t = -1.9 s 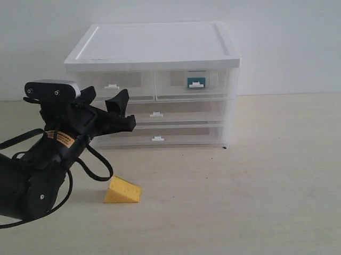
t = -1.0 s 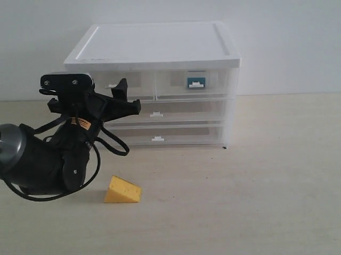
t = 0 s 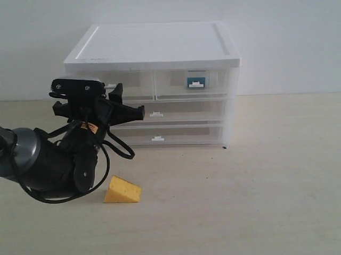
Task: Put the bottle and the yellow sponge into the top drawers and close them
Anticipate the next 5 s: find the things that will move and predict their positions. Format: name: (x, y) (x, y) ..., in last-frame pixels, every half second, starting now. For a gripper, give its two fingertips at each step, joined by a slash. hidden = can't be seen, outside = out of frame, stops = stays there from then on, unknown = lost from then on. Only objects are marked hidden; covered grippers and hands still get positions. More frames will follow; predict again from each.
small clear plastic drawer: (116, 82) (110, 92) (108, 97) (106, 102) (104, 104) (103, 106) stops
robot's left gripper: (105, 87)/(120, 87) (103, 102)/(119, 102) (99, 113)/(116, 115) (96, 117)/(114, 118) (87, 115)/(128, 119) (94, 135)/(136, 142) (113, 162)/(151, 187) (127, 237)/outside (96, 218)/outside (84, 189)/(85, 223) (90, 188)/(98, 215)

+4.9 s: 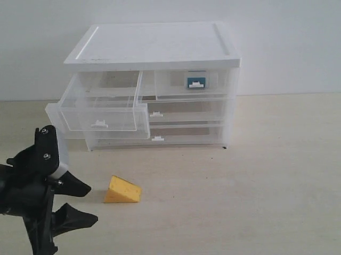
yellow wedge sponge: (123, 191) (123, 191) (123, 191) (123, 191) (123, 191) (123, 191) (124, 191) (126, 192) (134, 199) (137, 200) (139, 200)
robot's left gripper: (89, 194)/(95, 224) (107, 196)/(114, 230) (88, 188)/(96, 230) (91, 176)/(110, 212) (100, 180)/(113, 214) (108, 175)/(119, 207) (116, 176)/(125, 206) (120, 179)/(127, 209) (122, 184)/(128, 211) (125, 194)/(129, 222) (123, 183)/(132, 214)

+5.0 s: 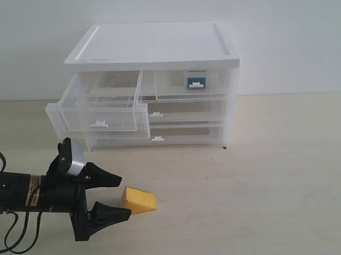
yellow wedge sponge: (139, 200) (139, 200) (139, 202) (140, 204) (143, 170) (133, 135) (120, 102) (107, 69) (107, 81) (108, 96) (108, 108)
robot's left gripper: (123, 183)/(132, 214) (131, 185)/(138, 210) (133, 193)/(137, 209) (132, 189)/(133, 207) (133, 156)/(132, 176) (126, 50)/(127, 68) (89, 20)/(93, 30) (96, 53)/(101, 62) (100, 65)/(104, 73) (98, 73)/(104, 82) (91, 53)/(103, 70)

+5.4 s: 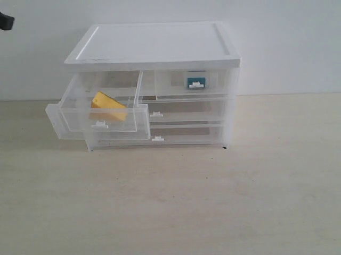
yellow wedge sponge: (108, 108) (108, 108) (108, 108) (108, 108) (108, 108) (108, 108) (108, 108) (110, 102) (113, 97) (114, 92) (113, 90)
small clear plastic drawer: (102, 107) (102, 107) (102, 107) (102, 107) (102, 107) (102, 107) (102, 107) (106, 102) (110, 98) (111, 94) (111, 92)
robot's left gripper: outside outside outside (48, 142)/(50, 144) (68, 93)/(69, 114) (83, 93)/(82, 114) (82, 108)/(76, 130) (82, 119)/(81, 125) (92, 111)/(92, 113) (91, 98)/(91, 100) (89, 80)/(91, 101)

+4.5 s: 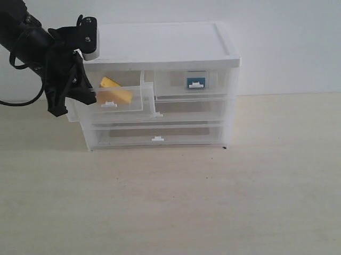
yellow wedge sponge: (114, 92) (113, 90) (112, 87) (113, 84) (116, 81) stops
small clear plastic drawer: (111, 94) (111, 92) (110, 91) (112, 87) (116, 82) stops
robot's left gripper: (91, 98)/(91, 100) (89, 80)/(91, 101) (77, 84)/(78, 89) (107, 99)/(108, 100) (113, 84)/(114, 85) (92, 66)/(93, 67) (21, 53)/(24, 54) outside outside outside outside

